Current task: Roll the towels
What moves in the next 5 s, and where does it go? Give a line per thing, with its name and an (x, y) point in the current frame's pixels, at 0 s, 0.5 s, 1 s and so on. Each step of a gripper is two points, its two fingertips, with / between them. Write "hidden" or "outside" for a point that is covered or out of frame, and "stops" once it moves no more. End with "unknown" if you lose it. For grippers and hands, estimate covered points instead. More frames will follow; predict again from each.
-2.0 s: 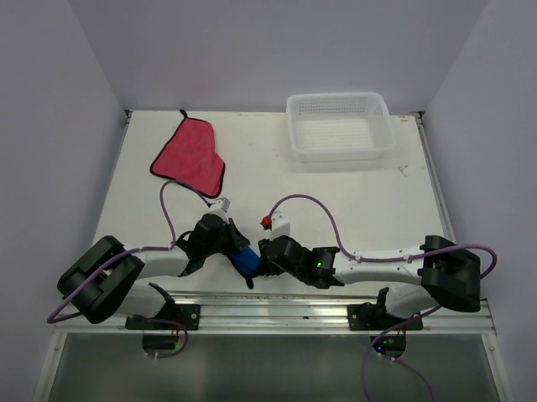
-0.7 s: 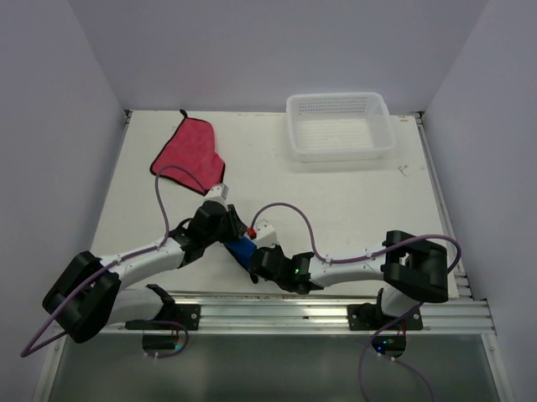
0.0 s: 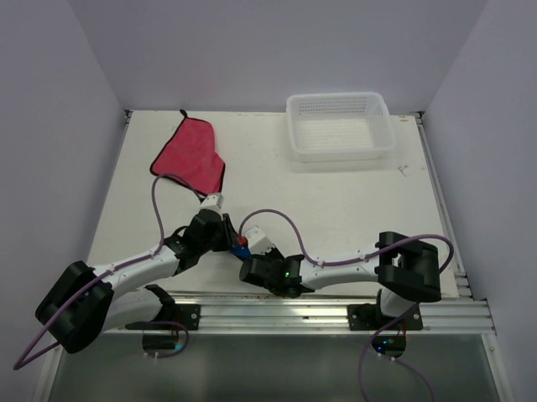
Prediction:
blue towel: (245, 255) (250, 253) (250, 256) (248, 256) (248, 258) (247, 259) (244, 259) (243, 258) (253, 232) (273, 160) (306, 106)
robot's left gripper: (232, 237)/(239, 237) (232, 238)/(238, 238) (236, 241)/(236, 241) (234, 242)/(234, 242) (234, 243)/(234, 243) (233, 242)/(233, 242) (232, 243)/(232, 243) (230, 243)/(230, 243) (213, 200)/(228, 197) (199, 188)/(216, 185) (198, 194)/(217, 191)
robot's right gripper: (272, 260)/(272, 260) (265, 267)/(266, 266) (260, 275)/(265, 269) (257, 272)/(271, 261) (256, 256)/(270, 249) (254, 265)/(268, 260) (249, 274)/(260, 269) (252, 272)/(255, 270) (270, 250)/(273, 248) (278, 175)/(281, 174) (310, 115)/(313, 115)

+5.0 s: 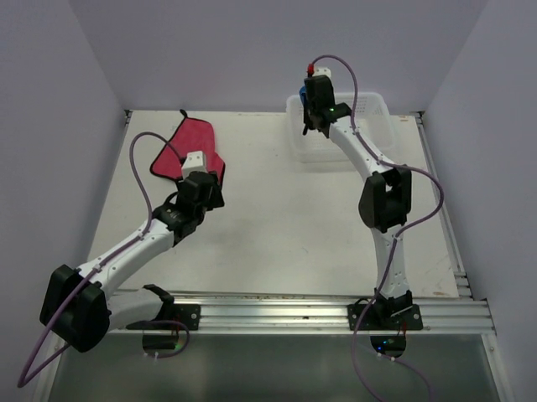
blue towel: (308, 106) (312, 131) (314, 134) stops
robot's left gripper: (198, 195)/(217, 192) (203, 198)/(222, 195) (204, 199)/(223, 196) (206, 200)/(226, 198) (206, 200)/(227, 198) (202, 197)/(230, 194) (185, 193)/(213, 186) (161, 185)/(191, 175) (153, 192)/(184, 182) stops
robot's right gripper: (311, 116)/(314, 116) (315, 140)/(318, 140) (312, 146)/(322, 145) (311, 145)/(329, 145) (311, 142)/(329, 142) (313, 128)/(333, 128) (301, 109)/(323, 107) (225, 172)/(239, 166) (206, 206)/(216, 199) (207, 201)/(217, 194) (211, 198)/(215, 195)

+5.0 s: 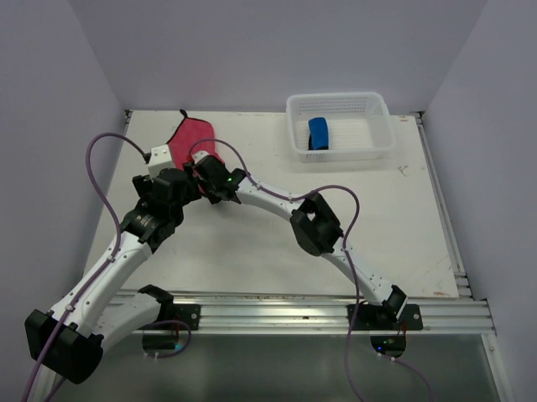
red and black towel: (190, 157) (199, 168) (241, 203) (268, 213) (273, 214) (274, 214) (275, 212) (276, 210) (273, 209) (273, 214) (271, 225)
robot's left gripper: (157, 191)/(188, 183) (157, 191)/(189, 183) (167, 192)/(198, 186) (210, 201)/(236, 205) (244, 232)/(260, 241) (251, 243)/(260, 250) (256, 242)/(263, 247) (259, 244)/(259, 244) (253, 228)/(253, 228) (240, 204)/(240, 204) (228, 198)/(228, 198)
robot's right gripper: (212, 197)/(215, 195) (233, 207)/(233, 207) (291, 230)/(291, 230) (321, 229)/(321, 229) (327, 230)/(327, 230) (327, 229)/(327, 229) (328, 229)/(328, 229) (328, 229)/(328, 229) (323, 222)/(323, 222) (315, 203)/(315, 203) (316, 207)/(316, 207)

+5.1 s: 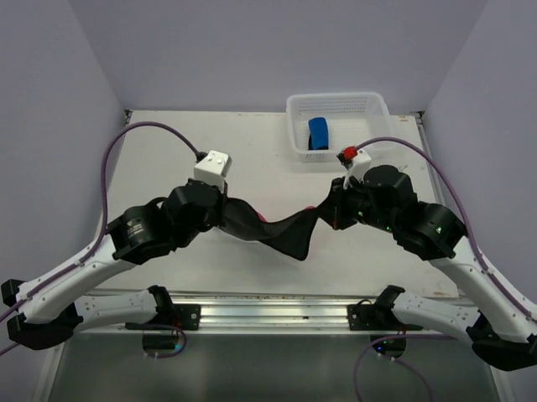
red and black towel: (271, 228) (272, 235) (270, 231) (266, 220) (262, 218) (266, 232) (271, 239) (271, 239) (268, 242) (268, 244) (267, 246)
robot's left gripper: (228, 198)/(228, 198) (228, 204)/(228, 204) (234, 201)/(234, 201) (235, 182)/(235, 182) (222, 188)/(222, 188) (225, 199)/(225, 199) (236, 202)/(236, 202) (243, 191)/(243, 191) (235, 214)/(235, 214) (236, 221)/(236, 221) (234, 232)/(234, 232)
robot's right gripper: (315, 210)/(315, 210) (314, 218)/(314, 218) (314, 213)/(314, 213) (310, 204)/(310, 204) (307, 210)/(307, 210) (307, 216)/(307, 216) (319, 213)/(319, 213) (314, 207)/(314, 207) (312, 224)/(312, 224) (307, 238)/(307, 238) (311, 250)/(311, 250)

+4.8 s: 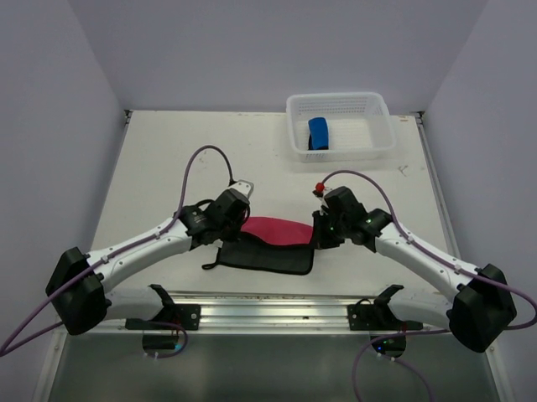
robot's left gripper: (235, 231)/(235, 231) (231, 239)/(231, 239) (230, 249)/(230, 249) (229, 253)/(234, 254) (227, 249)/(235, 251) (237, 234)/(237, 234) (232, 223)/(232, 223) (229, 227)/(229, 227) (230, 228)/(230, 228) (227, 217)/(242, 217) (210, 197)/(240, 197)
robot's right gripper: (310, 245)/(310, 245) (310, 254)/(310, 254) (310, 262)/(310, 262) (304, 265)/(305, 265) (304, 261)/(306, 261) (303, 245)/(303, 245) (308, 237)/(309, 237) (311, 236)/(312, 236) (307, 213)/(308, 213) (307, 209)/(313, 208) (314, 231)/(322, 230)

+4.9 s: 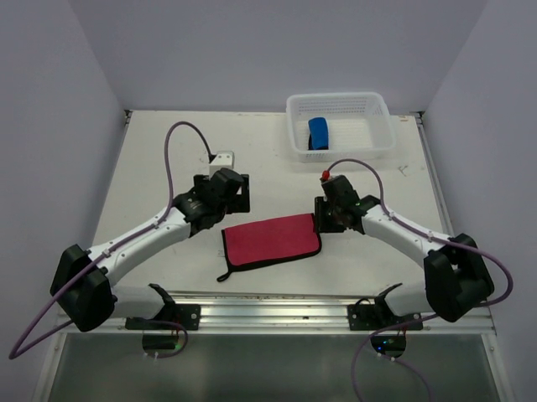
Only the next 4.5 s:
red and black towel: (271, 242) (271, 242) (271, 242) (273, 242) (286, 241) (285, 239) (280, 238) (276, 240) (273, 242) (271, 243)
robot's left gripper: (213, 199)/(243, 199) (193, 196)/(223, 194) (187, 198)/(217, 196) (181, 197)/(211, 194) (186, 199)/(216, 197) (205, 203)/(231, 204) (233, 226)/(235, 226) (245, 241)/(246, 241) (247, 244)/(247, 244) (246, 245)/(246, 245)
robot's right gripper: (314, 230)/(323, 229) (312, 235)/(320, 235) (313, 234)/(321, 234) (315, 234)/(318, 233) (331, 235)/(332, 235) (328, 218)/(328, 218) (301, 222)/(302, 222) (277, 230)/(277, 230) (263, 234)/(264, 234) (255, 241)/(255, 241)

